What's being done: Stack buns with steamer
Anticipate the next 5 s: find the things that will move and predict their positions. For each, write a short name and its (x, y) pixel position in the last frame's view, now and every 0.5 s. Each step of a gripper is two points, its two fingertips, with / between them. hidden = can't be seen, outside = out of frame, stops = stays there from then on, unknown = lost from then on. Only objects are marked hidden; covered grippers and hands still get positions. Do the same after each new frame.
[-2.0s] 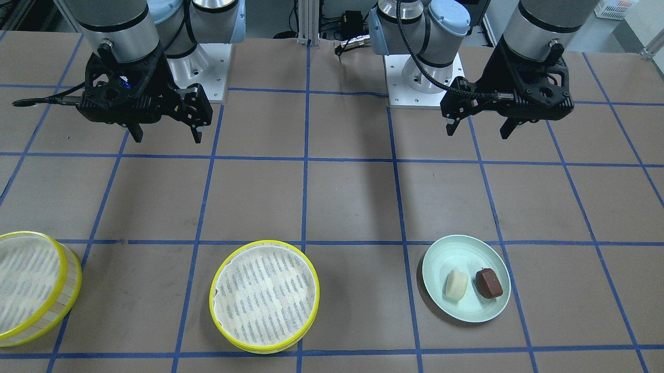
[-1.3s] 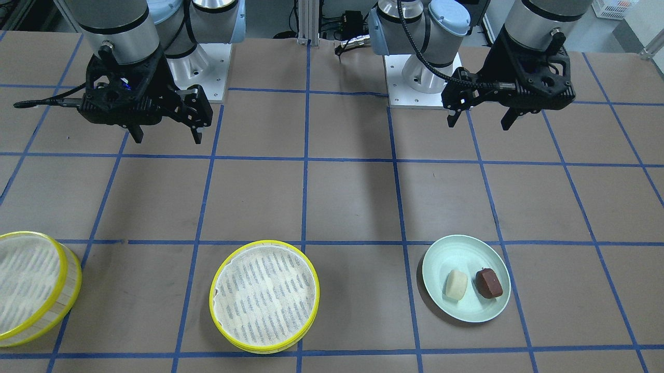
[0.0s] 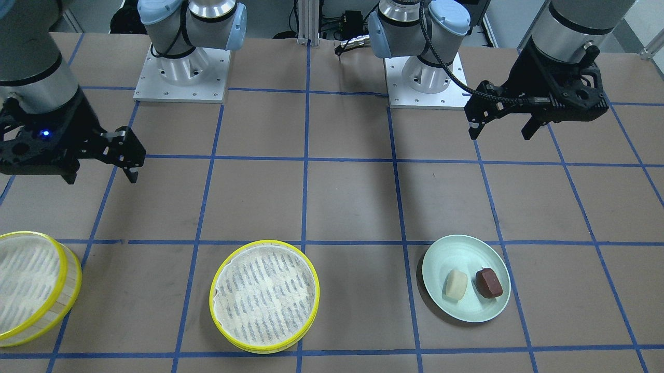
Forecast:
white bun: (455, 285) (455, 285) (455, 285) (455, 285) (455, 285) (455, 285) (458, 291) (434, 300) (384, 308) (331, 303) (299, 294)
yellow-rimmed steamer tray: (19, 288) (19, 288) (19, 288) (19, 288) (19, 288) (19, 288) (17, 289) (12, 286) (5, 281) (8, 280) (21, 280)
robot's left gripper: (519, 141)/(473, 140) (523, 167)/(476, 165) (518, 188)/(472, 186) (520, 241)/(474, 235) (499, 286)/(457, 275) (477, 293)/(441, 282) (461, 295)/(443, 289) (464, 305)/(459, 305) (405, 315)/(402, 315) (320, 304)/(316, 305) (290, 294)/(286, 295)
robot's right gripper: (135, 179)/(78, 180) (68, 215)/(6, 220) (2, 254)/outside outside outside outside outside outside outside outside outside

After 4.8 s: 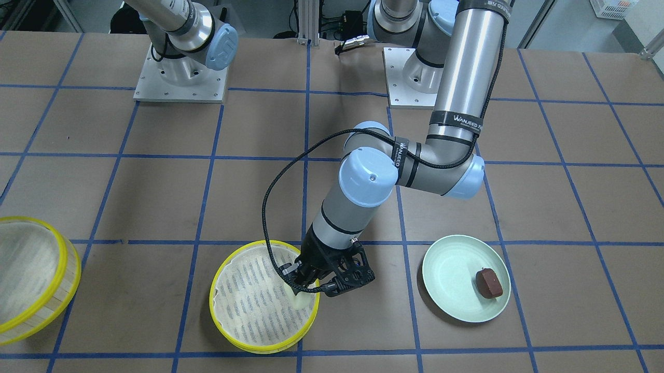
brown bun: (489, 283) (489, 283) (489, 283) (489, 283) (489, 283) (489, 283) (489, 283) (489, 285) (489, 288) (495, 290) (504, 292)
yellow-rimmed steamer tray: (13, 281) (31, 278) (48, 275) (88, 273) (148, 273) (197, 277) (247, 281) (257, 284) (258, 287) stops
robot's left gripper: (296, 296)/(293, 297) (297, 289)/(276, 297) (303, 282)/(266, 297) (340, 295)/(299, 302) (454, 302)/(413, 303) (514, 279)/(474, 281) (504, 275)/(468, 279) (491, 285)/(462, 289) (481, 289)/(472, 291) (488, 293)/(482, 294) (496, 292)/(491, 294)
robot's right gripper: outside outside outside (20, 263)/(15, 262) (111, 259)/(107, 258) (193, 259)/(189, 259) (206, 267)/(202, 266) (207, 272)/(203, 271) (209, 276)/(205, 275) (212, 276)/(208, 275) (214, 276)/(210, 275)

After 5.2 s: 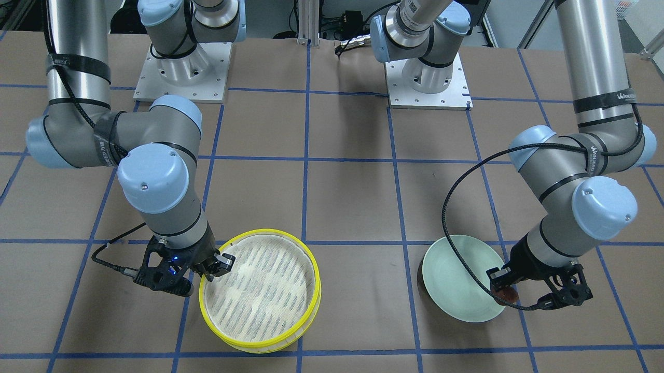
brown bun: (505, 292) (506, 290) (510, 288) (494, 285) (467, 281) (425, 279) (327, 281) (285, 280) (257, 279) (237, 278) (237, 278)
robot's left gripper: (498, 292)/(493, 294) (497, 291)/(492, 292) (503, 288)/(498, 289) (504, 277)/(499, 279) (485, 275)/(480, 276) (419, 278)/(414, 281) (319, 279)/(314, 281) (257, 266)/(252, 268) (255, 261)/(227, 267) (290, 272)/(252, 275) (395, 277)/(355, 272)
robot's right gripper: (212, 277)/(208, 276) (208, 277)/(204, 276) (209, 277)/(205, 275) (209, 276)/(202, 274) (211, 239)/(167, 232) (197, 140)/(143, 135) (197, 105)/(142, 102) (196, 117)/(139, 118) (196, 121)/(139, 121) (196, 127)/(138, 127) (195, 130)/(137, 131)

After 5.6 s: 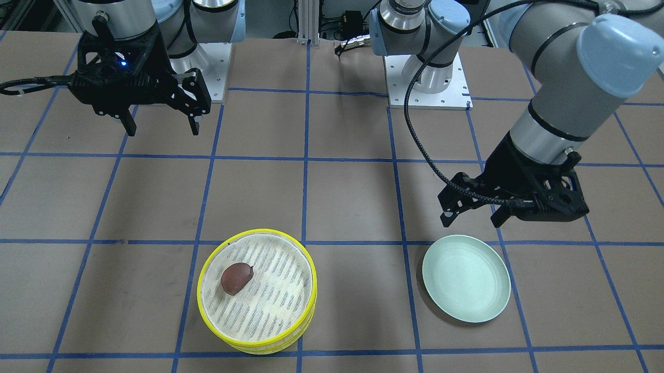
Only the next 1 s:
robot's left gripper: (490, 226)/(445, 224) (517, 158)/(469, 159) (513, 141)/(465, 141)

